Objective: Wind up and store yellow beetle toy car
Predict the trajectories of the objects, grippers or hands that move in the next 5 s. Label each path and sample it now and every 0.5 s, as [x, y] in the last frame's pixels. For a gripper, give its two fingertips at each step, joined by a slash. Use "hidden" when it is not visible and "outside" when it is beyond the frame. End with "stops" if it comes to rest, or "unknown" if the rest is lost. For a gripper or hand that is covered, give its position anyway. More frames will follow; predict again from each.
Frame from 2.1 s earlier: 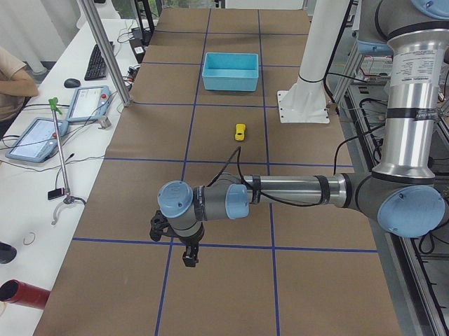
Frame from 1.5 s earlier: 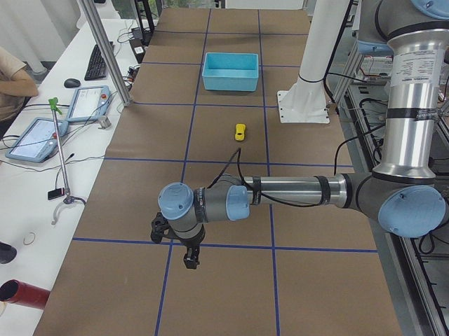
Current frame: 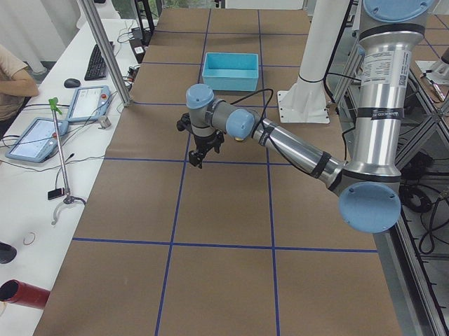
robot's left gripper: [199, 173]/[214, 159] [213, 137]/[230, 128] [220, 125]/[238, 122] [222, 122]/[240, 122] [232, 121]/[248, 120] [234, 121]/[251, 122] [234, 123]/[250, 125] [235, 125]/[250, 127] [235, 126]/[249, 128] [233, 126]/[246, 128] [232, 126]/[245, 128]

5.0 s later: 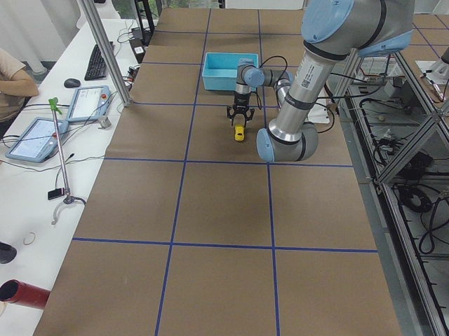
yellow beetle toy car: [239, 132] [239, 132] [239, 132] [239, 132] [237, 131] [236, 129] [234, 128] [225, 129] [216, 131] [216, 139] [217, 147]
robot's left gripper: [232, 126]/[245, 128] [234, 127]/[244, 128] [234, 127]/[245, 128] [234, 127]/[245, 128] [234, 127]/[245, 128] [234, 128]/[245, 129] [230, 123]/[239, 124] [218, 122]/[227, 123] [212, 125]/[221, 126] [216, 136]/[226, 137] [214, 142]/[224, 144]

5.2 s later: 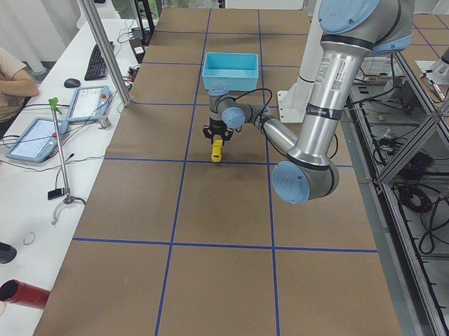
yellow beetle toy car: [217, 151] [216, 154] [215, 154] [216, 155] [216, 157] [217, 158] [216, 161] [216, 164] [216, 167] [215, 170] [214, 173]
robot's left gripper: [213, 144]/[223, 145] [212, 147]/[221, 148] [212, 147]/[221, 149] [212, 148]/[222, 150] [213, 150]/[222, 151] [213, 152]/[223, 153] [214, 154]/[223, 155] [213, 157]/[222, 158] [211, 160]/[220, 161] [211, 164]/[221, 166] [211, 167]/[220, 168]

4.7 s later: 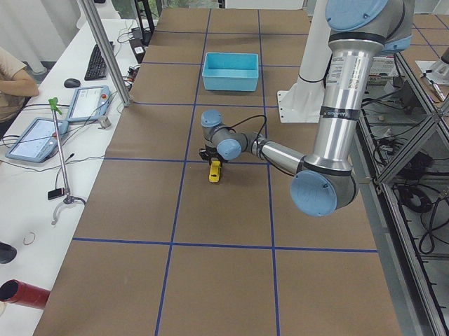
yellow beetle toy car: [215, 171] [214, 174] [214, 176] [215, 178] [215, 181] [215, 183] [215, 186] [215, 188] [215, 190] stops
robot's left gripper: [211, 166]/[221, 167] [211, 167]/[220, 168] [211, 169]/[221, 170] [211, 171]/[221, 173] [211, 174]/[221, 175] [212, 176]/[222, 178] [212, 178]/[222, 179] [212, 181]/[222, 183] [212, 183]/[222, 185] stops

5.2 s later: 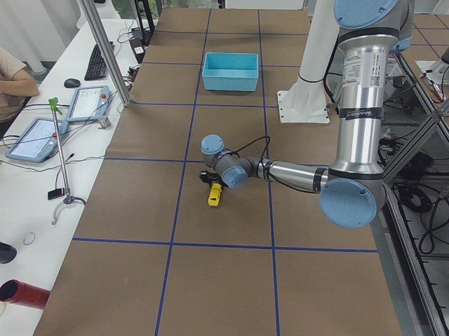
yellow beetle toy car: [215, 195] [215, 196] [214, 197] [214, 198] [213, 199] [223, 168] [234, 134] [242, 110] [246, 100] stops
robot's left gripper: [212, 187]/[222, 189] [212, 188]/[222, 190] [212, 189]/[222, 191] [212, 190]/[222, 192] [211, 192]/[221, 194] [207, 192]/[221, 196] [195, 198]/[215, 201] [190, 206]/[210, 199] [186, 219]/[203, 204] [186, 234]/[196, 211] [192, 242]/[198, 217]

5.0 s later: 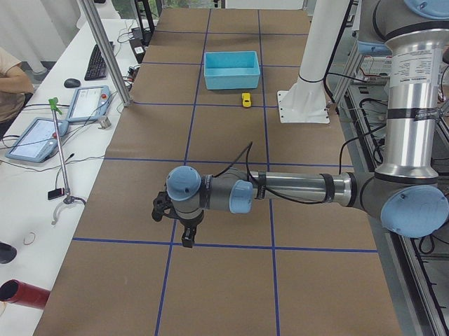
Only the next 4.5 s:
robot's left gripper: [190, 240]/[196, 216] [205, 256]/[207, 230] [206, 260]/[209, 233] [206, 261]/[208, 234] [207, 262]/[209, 235] stops
robot's right gripper: [217, 9]/[219, 2] [209, 7]/[210, 1] [211, 13]/[211, 6] [225, 31]/[217, 25] [237, 48]/[224, 43] [244, 62]/[228, 60] [257, 77]/[242, 76] [259, 83]/[244, 82] [255, 91]/[240, 90] [254, 95]/[240, 94]

